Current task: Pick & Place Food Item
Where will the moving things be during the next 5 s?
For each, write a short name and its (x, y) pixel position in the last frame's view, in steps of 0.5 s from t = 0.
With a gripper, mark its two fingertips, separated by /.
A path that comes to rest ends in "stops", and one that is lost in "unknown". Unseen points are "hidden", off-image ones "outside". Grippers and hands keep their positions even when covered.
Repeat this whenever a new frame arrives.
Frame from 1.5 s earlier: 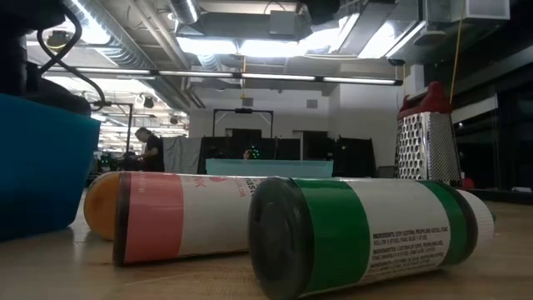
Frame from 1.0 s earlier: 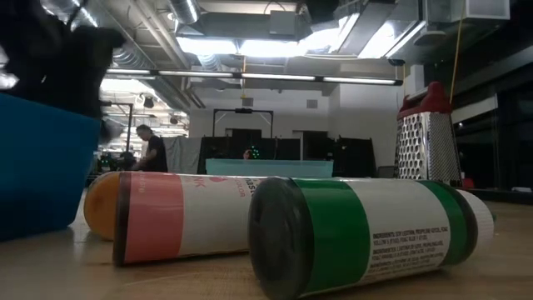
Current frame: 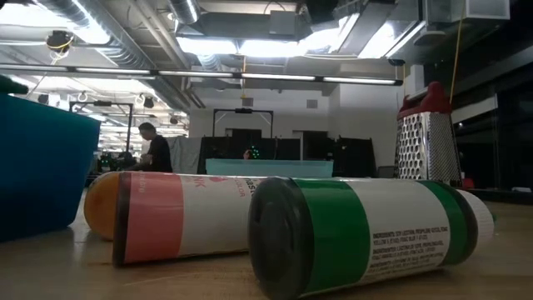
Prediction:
pink-labelled food colouring bottle: (225, 216) (225, 216) (225, 216) (225, 216) (225, 216) (225, 216) (225, 216) (225, 216) (225, 216) (207, 215) (179, 215)
robot's left gripper: outside outside outside outside (47, 63)/(74, 23) (189, 61)/(208, 21) (245, 151)/(260, 126) (251, 150)/(268, 126) (257, 153)/(283, 112) (242, 218)/(267, 195) (234, 236)/(259, 220)

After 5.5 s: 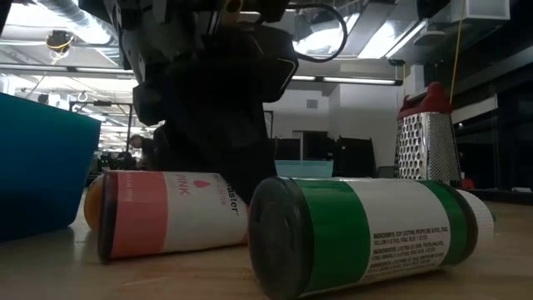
pink-labelled food colouring bottle: (188, 214) (226, 93) (164, 13) (37, 2) hidden hidden hidden hidden hidden hidden hidden
green-labelled food colouring bottle: (368, 234) (368, 234) (368, 234) (368, 234) (368, 234) (368, 234) (368, 234) (368, 234) (368, 234) (368, 234) (337, 235)
robot's left gripper: (232, 261)/(250, 255) (281, 157)/(298, 142) (204, 42)/(219, 29) outside outside outside outside (33, 66)/(52, 50) (317, 109)/(358, 81) (392, 191)/(454, 157) (401, 246)/(479, 222)

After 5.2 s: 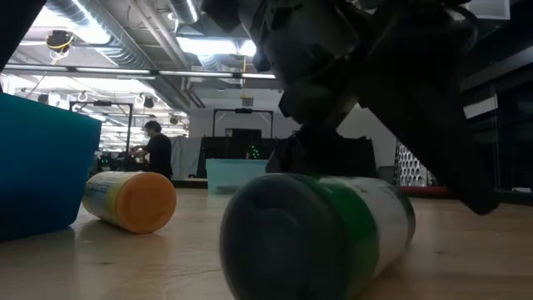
green-labelled food colouring bottle: (316, 236) (315, 236) (287, 236) (237, 218) (183, 88) hidden hidden hidden hidden hidden hidden
robot's left gripper: (400, 252)/(482, 229) (344, 264)/(416, 255) (304, 280)/(369, 279) (308, 279)/(335, 281) (256, 105)/(272, 98) (33, 24)/(46, 20) outside outside outside (34, 96)/(67, 91) (174, 69)/(202, 63)

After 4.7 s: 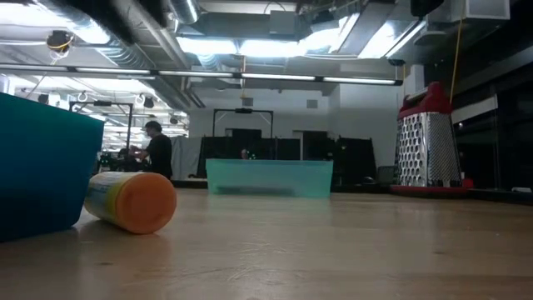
orange bottle with yellow label: (131, 203) (131, 203) (131, 203) (131, 203) (131, 203) (130, 203) (122, 203) (107, 203) (160, 149) (125, 54) (15, 25)
dark blue plastic bin: (46, 167) (46, 167) (46, 167) (46, 167) (46, 167) (44, 167) (40, 167) (35, 167) stops
robot's left gripper: (133, 46)/(161, 31) (193, 104)/(224, 96) (154, 123)/(198, 114) (117, 123)/(168, 121) (119, 142)/(173, 145) (95, 172)/(149, 179) (77, 187)/(133, 195) (113, 225)/(157, 227) (196, 170)/(223, 164) (123, 70)/(157, 64) outside

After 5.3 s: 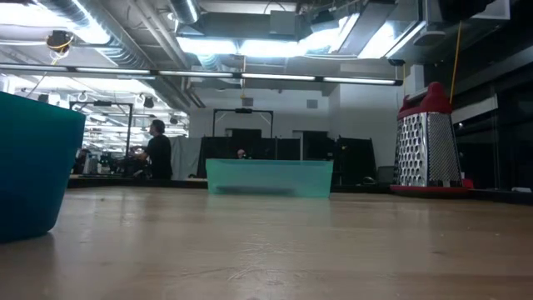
robot's left gripper: outside outside outside outside/(13, 78) outside outside outside outside outside outside outside

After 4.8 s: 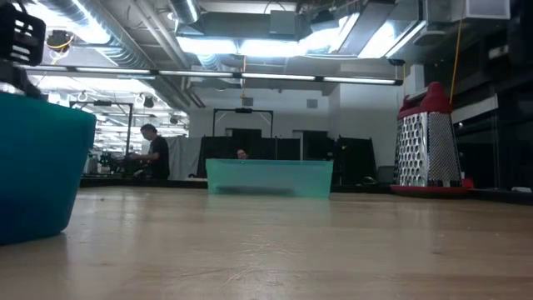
robot's left gripper: outside outside outside outside outside outside outside (36, 8)/outside (124, 57)/(89, 31) (143, 72)/(125, 53) (143, 72)/(125, 53)
robot's right gripper: outside outside outside outside outside outside outside/(501, 56) (459, 55)/(430, 67) (424, 57)/(412, 68) stops

